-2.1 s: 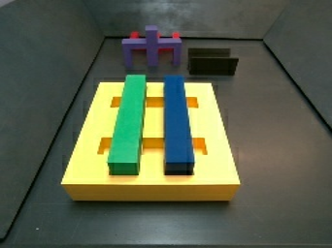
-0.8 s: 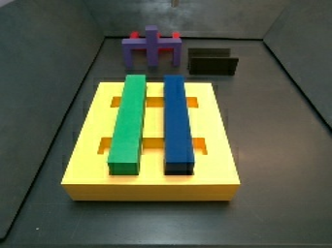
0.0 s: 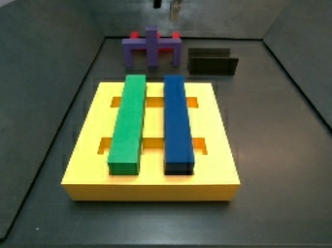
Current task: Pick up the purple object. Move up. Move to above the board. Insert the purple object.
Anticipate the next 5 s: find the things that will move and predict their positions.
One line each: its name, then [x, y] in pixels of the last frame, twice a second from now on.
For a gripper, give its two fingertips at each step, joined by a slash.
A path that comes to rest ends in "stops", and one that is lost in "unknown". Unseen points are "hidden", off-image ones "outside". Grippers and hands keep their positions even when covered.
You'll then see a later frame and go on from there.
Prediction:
robot gripper: [157, 8]/[174, 21] [161, 18]/[170, 32] [157, 30]/[161, 45] [154, 33]/[156, 48] [151, 31]/[152, 46] [151, 29]/[152, 44] [150, 26]/[154, 42] [150, 26]/[162, 39] [151, 25]/[172, 37] [150, 24]/[178, 32] [147, 21]/[179, 24]

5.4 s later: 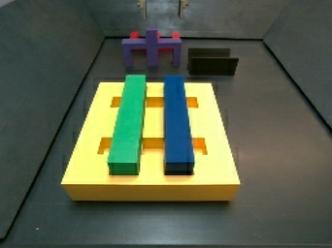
purple three-pronged block: [152, 47] [152, 47] [152, 47] [152, 46] [152, 46] [150, 45] [152, 44] [151, 31] [150, 6] hidden hidden
robot gripper: [145, 19]/[181, 18] [142, 26]/[176, 26] [139, 33]/[172, 34] [139, 39]/[169, 39] [144, 37]/[161, 38] [142, 37]/[157, 38] [144, 35]/[159, 36] [144, 21]/[159, 22] outside outside outside

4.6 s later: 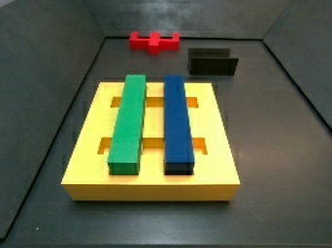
purple three-pronged block: hidden hidden hidden [154, 25] [156, 75] [150, 95] [151, 102] [150, 108] [148, 116] [149, 120] [152, 123]
robot gripper: outside outside outside outside [138, 60]/[175, 60] [133, 82]/[168, 82] [133, 90]/[168, 90] [132, 96]/[166, 96] [130, 104]/[164, 104] [132, 108]/[165, 109] [136, 112]/[168, 113]

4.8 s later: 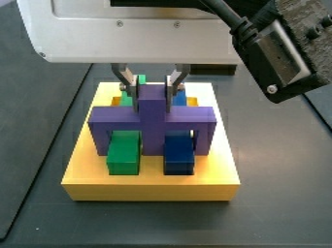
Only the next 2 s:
purple three-pronged block: [153, 123] [152, 123] [151, 124] [152, 128] [153, 134]
robot gripper: [136, 112]/[169, 112] [135, 112]/[168, 113] [135, 113]/[167, 113] [136, 118]/[167, 118] [138, 125]/[169, 125]

